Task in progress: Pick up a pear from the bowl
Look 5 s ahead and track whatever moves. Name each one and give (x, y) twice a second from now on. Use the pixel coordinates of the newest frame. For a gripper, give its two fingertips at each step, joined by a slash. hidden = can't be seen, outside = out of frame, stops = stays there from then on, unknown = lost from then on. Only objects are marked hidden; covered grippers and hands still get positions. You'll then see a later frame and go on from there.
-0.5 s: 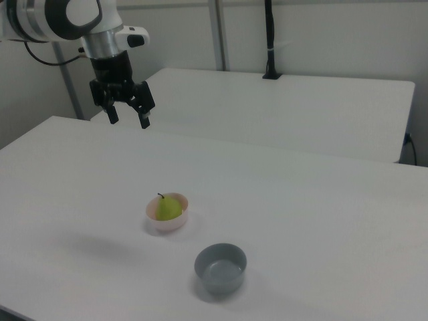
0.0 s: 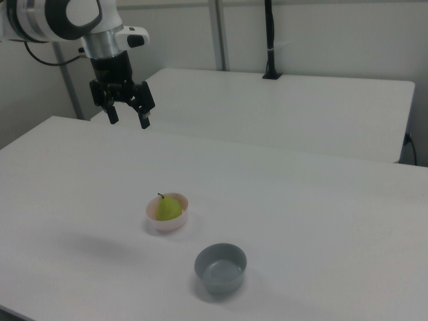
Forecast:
green pear: (169, 209) (169, 209) (169, 209) (169, 209) (169, 209) (169, 209) (169, 209) (167, 203) (160, 181) (153, 159) (163, 152)
gripper: (146, 127)/(117, 123) (146, 128)/(117, 123) (151, 135)/(122, 131) (171, 159)/(141, 156) (179, 188)/(152, 187) (183, 204)/(158, 203) (182, 208)/(158, 207) (180, 210)/(159, 210) (180, 205)/(159, 204) (168, 169)/(146, 168) (165, 152)/(143, 150)

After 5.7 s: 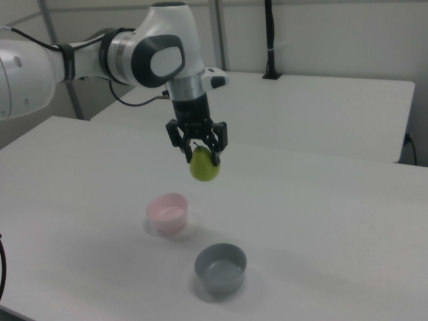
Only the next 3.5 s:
green pear: (205, 164) (221, 195) (233, 217) (235, 222) stops
gripper: (216, 164)/(193, 162) (237, 195)/(214, 192) (247, 220)/(224, 217) (248, 226)/(225, 222) (253, 216)/(222, 212) (207, 164)/(177, 162) (151, 136)/(124, 134) (142, 125)/(115, 122)

